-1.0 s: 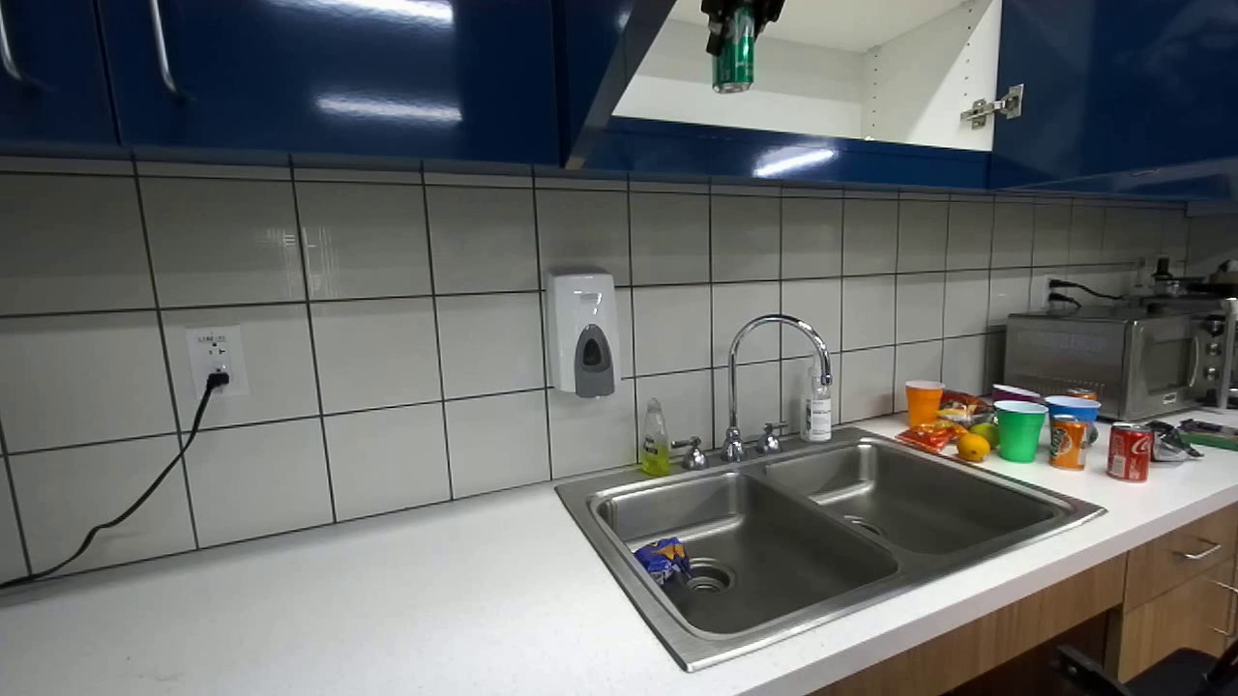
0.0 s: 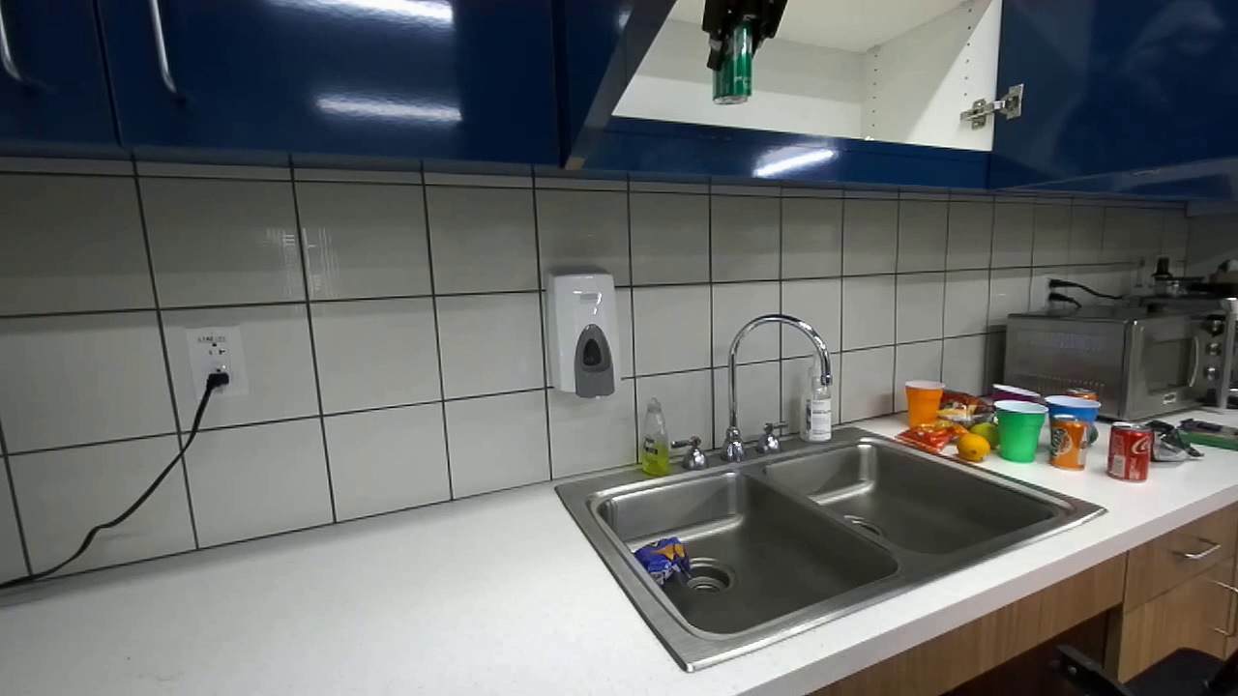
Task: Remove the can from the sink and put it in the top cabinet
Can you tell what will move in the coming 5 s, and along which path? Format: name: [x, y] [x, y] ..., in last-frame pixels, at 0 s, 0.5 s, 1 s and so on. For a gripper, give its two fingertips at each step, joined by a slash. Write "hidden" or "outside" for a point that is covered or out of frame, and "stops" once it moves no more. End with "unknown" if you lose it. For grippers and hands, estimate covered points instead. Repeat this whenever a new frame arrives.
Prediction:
green Sprite can: [733, 64] [730, 72] [725, 82] [720, 90] [717, 97] stops
gripper: [742, 68]/[717, 70] [740, 77]/[714, 78] [732, 89]/[707, 90] [729, 97]/[704, 97] [726, 103]/[701, 103] [729, 103]/[699, 103] [730, 103]/[695, 102] [729, 103]/[695, 102] [728, 98]/[694, 96] [737, 91]/[702, 89] [746, 81]/[711, 79]

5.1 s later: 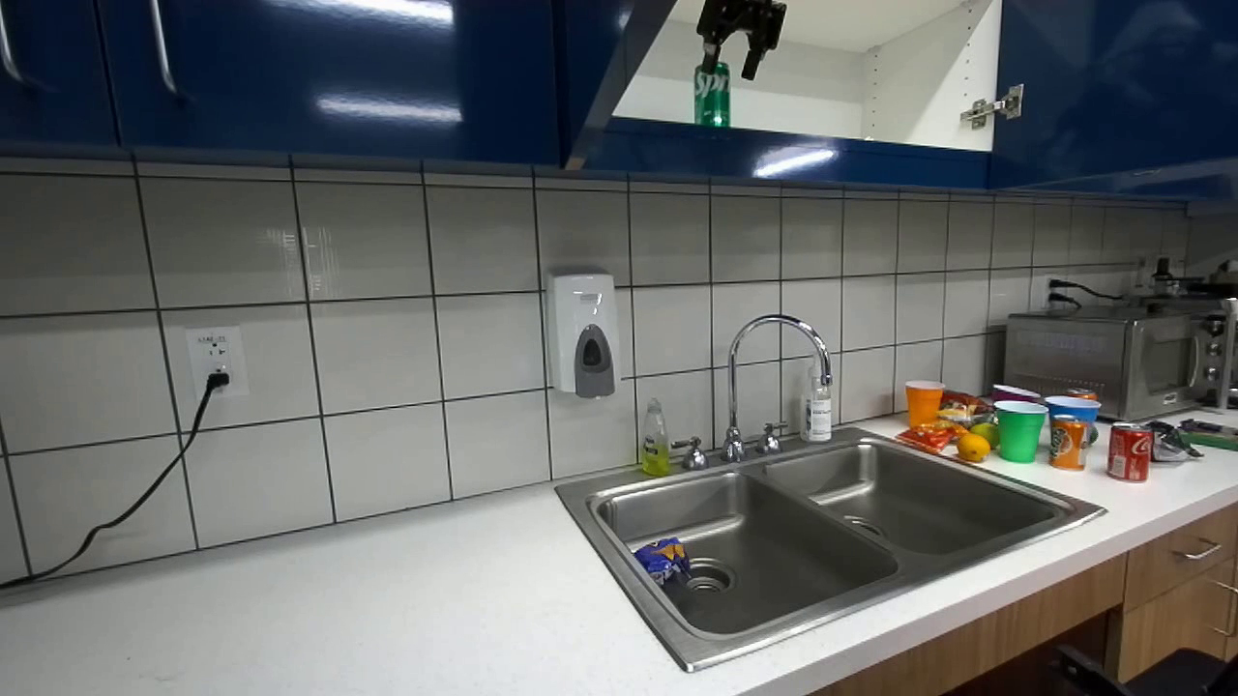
gripper: [746, 78]/[711, 75] [747, 73]/[711, 68] [762, 78]/[724, 72] [769, 95]/[728, 87] [778, 122]/[733, 114] [791, 145]/[743, 137] [800, 181]/[751, 175] [805, 213]/[756, 207] [805, 247]/[756, 244] [805, 287]/[756, 288] [804, 305]/[755, 308]

